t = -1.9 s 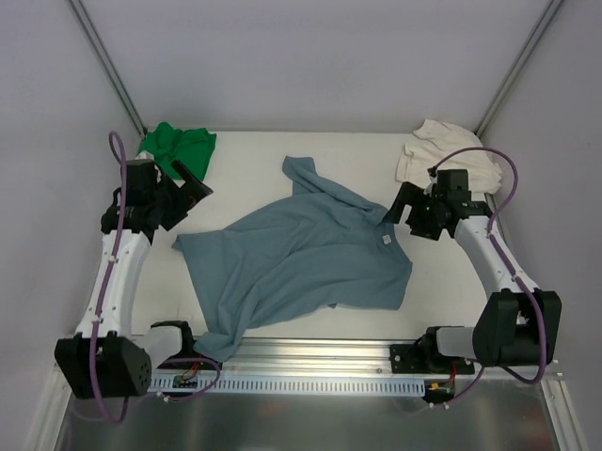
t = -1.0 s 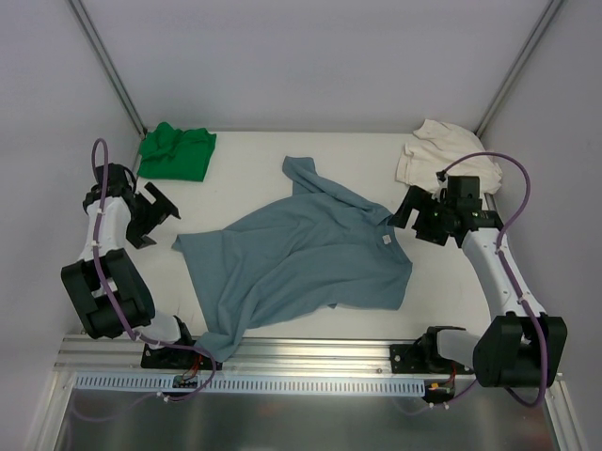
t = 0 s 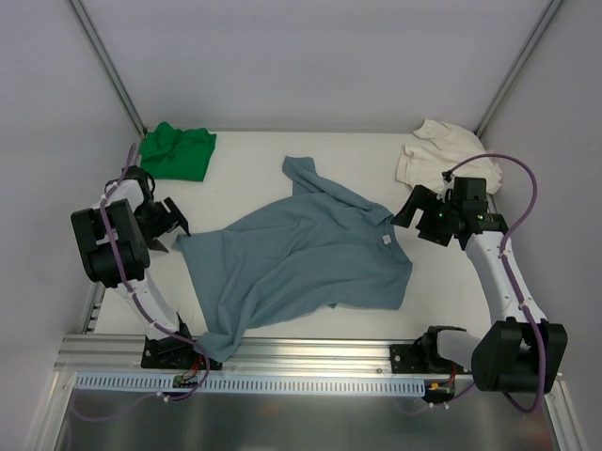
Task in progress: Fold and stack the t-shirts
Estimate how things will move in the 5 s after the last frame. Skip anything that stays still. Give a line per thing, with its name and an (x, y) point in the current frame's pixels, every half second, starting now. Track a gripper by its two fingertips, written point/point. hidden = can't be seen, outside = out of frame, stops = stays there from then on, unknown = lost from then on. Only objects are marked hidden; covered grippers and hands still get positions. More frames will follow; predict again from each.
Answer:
robot's left gripper: (168, 249)/(189, 234) (186, 226)/(187, 225) (239, 174)/(240, 174) (242, 185)/(243, 185) (227, 251)/(256, 260) (218, 269)/(251, 269) (206, 268)/(238, 261) (210, 271)/(238, 266) (210, 276)/(234, 272) (213, 279)/(234, 275) (205, 282)/(226, 280)

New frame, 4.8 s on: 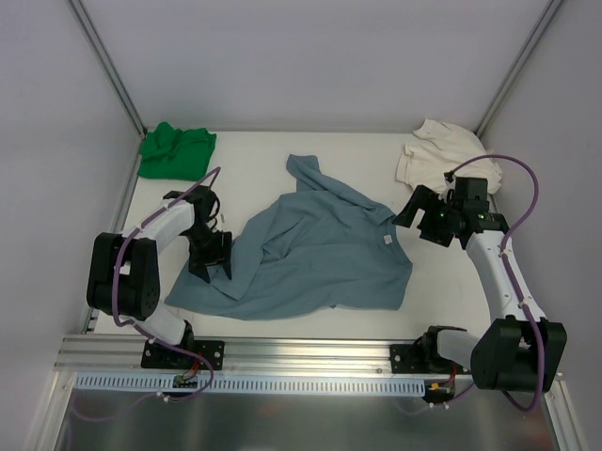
blue-grey t-shirt: (305, 257) (305, 257) (305, 257) (305, 257) (304, 257) (301, 256) (302, 256) (304, 261) (310, 270) (313, 275) (312, 276)
robot's left gripper: (210, 280)/(230, 277) (210, 282)/(223, 281) (215, 278)/(218, 278) (214, 278)/(216, 278) (214, 259)/(215, 259) (205, 224)/(207, 224) (215, 234)/(216, 234) (215, 242)/(216, 242) (211, 249)/(212, 249) stops
robot's right gripper: (395, 221)/(421, 235) (395, 221)/(421, 235) (395, 221)/(421, 235) (395, 221)/(421, 235) (395, 221)/(420, 235) (356, 150)/(378, 162) (328, 155)/(342, 170) (341, 205)/(360, 220) (364, 226)/(387, 241) (358, 194)/(378, 208) (348, 190)/(356, 198)

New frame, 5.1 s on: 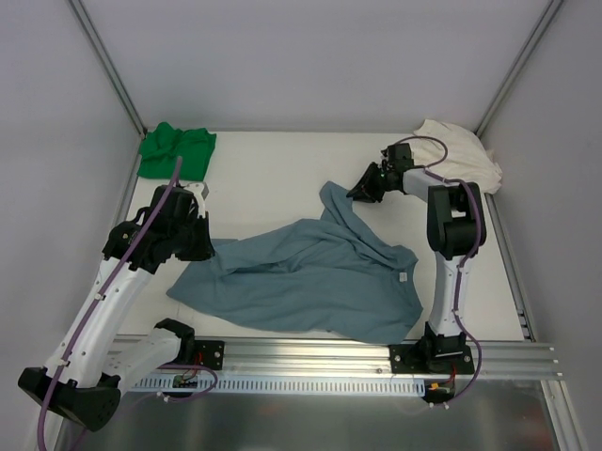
robot's left gripper: (213, 252)/(214, 252) (211, 255)/(212, 255) (213, 258)/(214, 258) (217, 261)/(218, 261) (225, 264)/(226, 264) stops
robot's right gripper: (348, 196)/(351, 198) (382, 197)/(382, 197) (422, 147)/(439, 163) (395, 167)/(412, 182) (351, 176)/(367, 187) (354, 182)/(365, 191) (357, 196)/(358, 197) (363, 196)/(363, 196) (415, 175)/(415, 176) (386, 180)/(396, 192) (367, 189)/(376, 199)

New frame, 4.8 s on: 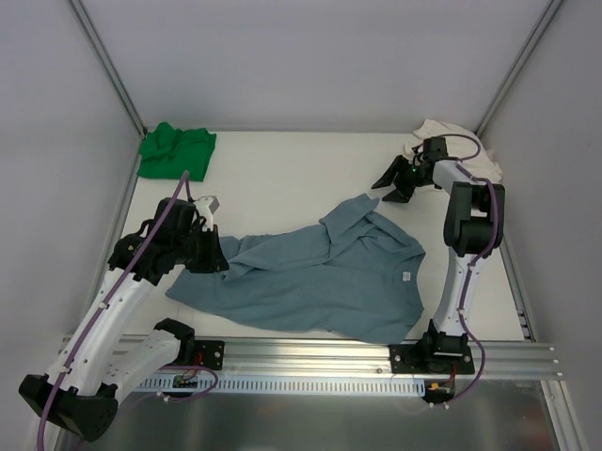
robot's left gripper: (227, 266)/(228, 266) (228, 264)/(229, 265) (228, 264)/(229, 264) (228, 266)/(229, 266) (228, 266)/(228, 266) (228, 265)/(228, 265) (226, 265)/(227, 265) (238, 264)/(239, 264) (245, 265)/(246, 265) stops
robot's right gripper: (373, 188)/(383, 198) (365, 190)/(373, 199) (360, 195)/(364, 199) (363, 194)/(363, 194) (399, 181)/(399, 181) (392, 244)/(394, 245) (392, 246)/(408, 258) (385, 264)/(410, 261) (364, 267)/(388, 242) (359, 276)/(378, 252) (360, 276)/(373, 262)

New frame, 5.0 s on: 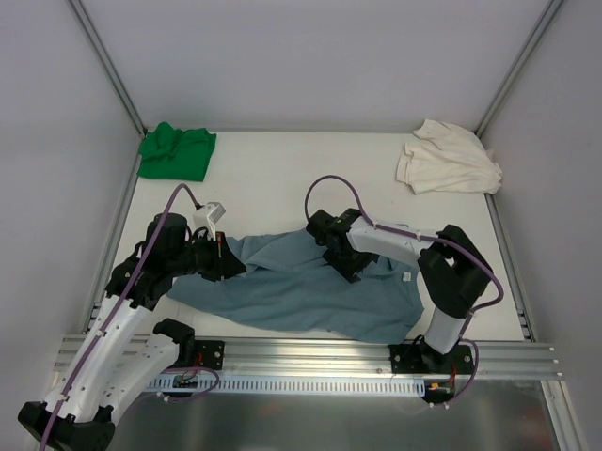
blue-grey t-shirt: (311, 281) (311, 281) (312, 280) (332, 266) (357, 244) (348, 237) (341, 209) (338, 185) (338, 190) (338, 198) (337, 206)
robot's left gripper: (245, 267)/(246, 267) (245, 267)/(245, 267) (244, 267)/(245, 267) (239, 251)/(240, 251) (214, 201)/(215, 201) (210, 171)/(211, 171) (256, 116)/(257, 116) (190, 104)/(191, 105) (114, 194)/(115, 194) (117, 182)/(118, 183) (145, 161)/(146, 161)
robot's right gripper: (360, 276)/(374, 261) (364, 275)/(376, 264) (374, 268)/(374, 268) (411, 181)/(411, 181) (501, 144)/(501, 144) (495, 133)/(495, 133) (456, 106)/(456, 106) (523, 73)/(523, 73) (600, 171)/(600, 171) (566, 116)/(566, 116) (533, 105)/(533, 105)

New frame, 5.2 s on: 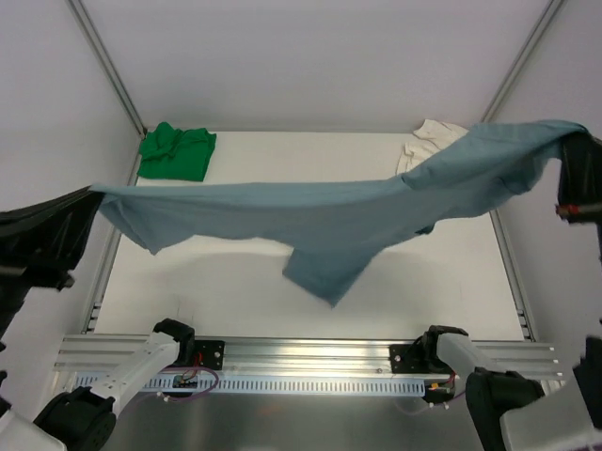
blue-grey t-shirt: (337, 209) (333, 270) (333, 282) (329, 236) (320, 218) (318, 214) (315, 182) (314, 164) (317, 185) (319, 206) (328, 236)
robot's left gripper: (96, 186)/(97, 186) (22, 236)/(23, 238) (100, 165)/(101, 166) (234, 136)/(235, 136) (231, 122)/(232, 122) (240, 130)/(240, 131) (211, 93)/(212, 94) (109, 183)/(110, 184) (103, 163)/(104, 164) (206, 87)/(207, 88) (186, 78)/(187, 79)
robot's right gripper: (579, 127)/(579, 127) outside (575, 76)/(575, 76) (445, 109)/(445, 109) (416, 112)/(416, 112) (405, 118)/(405, 118) (416, 54)/(416, 54) outside (573, 90)/(573, 90) (456, 55)/(456, 55) (521, 39)/(521, 39)

